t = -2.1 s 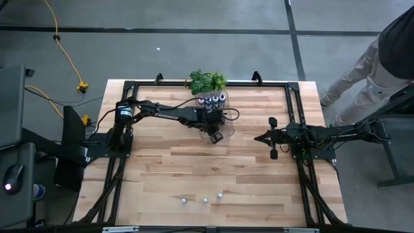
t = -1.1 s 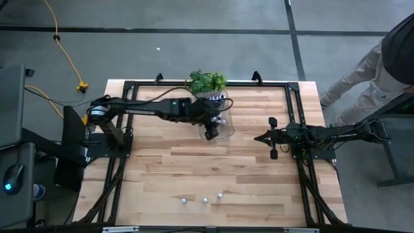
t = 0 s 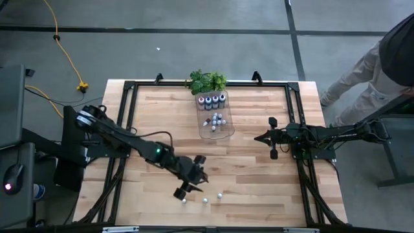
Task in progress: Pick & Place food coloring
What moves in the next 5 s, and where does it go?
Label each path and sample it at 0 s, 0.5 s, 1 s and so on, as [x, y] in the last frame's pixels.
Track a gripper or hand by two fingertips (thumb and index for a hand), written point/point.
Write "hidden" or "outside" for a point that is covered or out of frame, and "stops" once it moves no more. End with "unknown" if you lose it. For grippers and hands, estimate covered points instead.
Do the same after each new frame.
left gripper: [208, 183]/[203, 192] [214, 186]/[209, 195] [221, 190]/[215, 198] [222, 190]/[216, 199] [222, 191]/[217, 199] [221, 192]/[217, 198] [221, 193]/[218, 197] [217, 185]/[216, 189] [207, 172]/[207, 176] [199, 152]/[201, 156] [201, 129]/[203, 133]

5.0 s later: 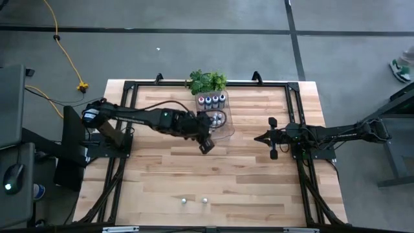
left gripper: [201, 129]/[203, 133] [202, 127]/[205, 130] [204, 124]/[207, 127] [204, 123]/[208, 126] [206, 124]/[209, 126] [206, 124]/[209, 127] [204, 121]/[209, 126] [204, 115]/[209, 121] [190, 144]/[190, 153] [178, 172]/[174, 180] [179, 181]/[175, 189]

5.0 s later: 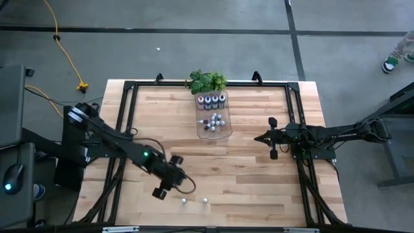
left gripper: [179, 181]/[175, 189] [184, 189]/[179, 196] [185, 195]/[179, 202] [186, 196]/[180, 203] [187, 197]/[181, 204] [187, 197]/[182, 204] [186, 199]/[182, 203] [187, 198]/[184, 201] [192, 189]/[190, 193] [197, 168]/[198, 172] [204, 136]/[206, 140]
human hand: outside outside outside outside [406, 26]/[408, 30] [381, 29]/[384, 34] [365, 45]/[369, 50] [359, 91]/[363, 97] [375, 159]/[383, 166] outside outside

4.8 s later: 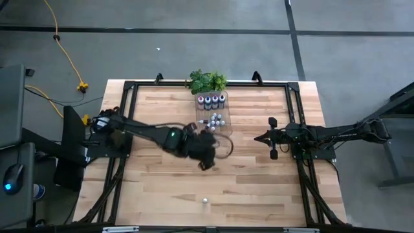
left gripper: [202, 149]/[204, 153] [205, 117]/[208, 120] [206, 114]/[209, 117] [206, 114]/[210, 117] [206, 114]/[210, 118] [204, 110]/[209, 115] [204, 122]/[206, 128] [201, 161]/[198, 168] [196, 184]/[191, 192] [202, 190]/[196, 197] [205, 193]/[199, 200]

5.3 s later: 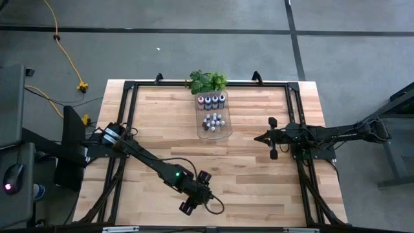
left gripper: [207, 195]/[201, 203] [208, 197]/[202, 204] [208, 197]/[202, 203] [207, 198]/[204, 202] [206, 198]/[204, 202] [209, 196]/[207, 200] [212, 185]/[210, 189] [209, 156]/[210, 160] [205, 131]/[207, 134] [203, 116]/[206, 119] [201, 114]/[204, 117]

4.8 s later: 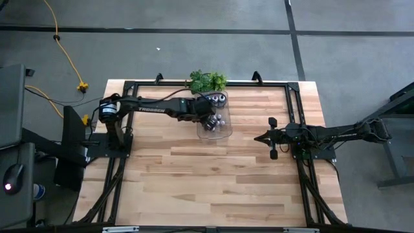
left gripper: [201, 114]/[204, 116] [201, 115]/[204, 117] [202, 115]/[205, 118] [201, 119]/[204, 122] [199, 131]/[200, 134] [196, 144]/[196, 145] [188, 148]/[187, 149] [172, 141]/[172, 142] [168, 137]/[168, 138] [168, 133]/[168, 135] [168, 133]/[168, 135]

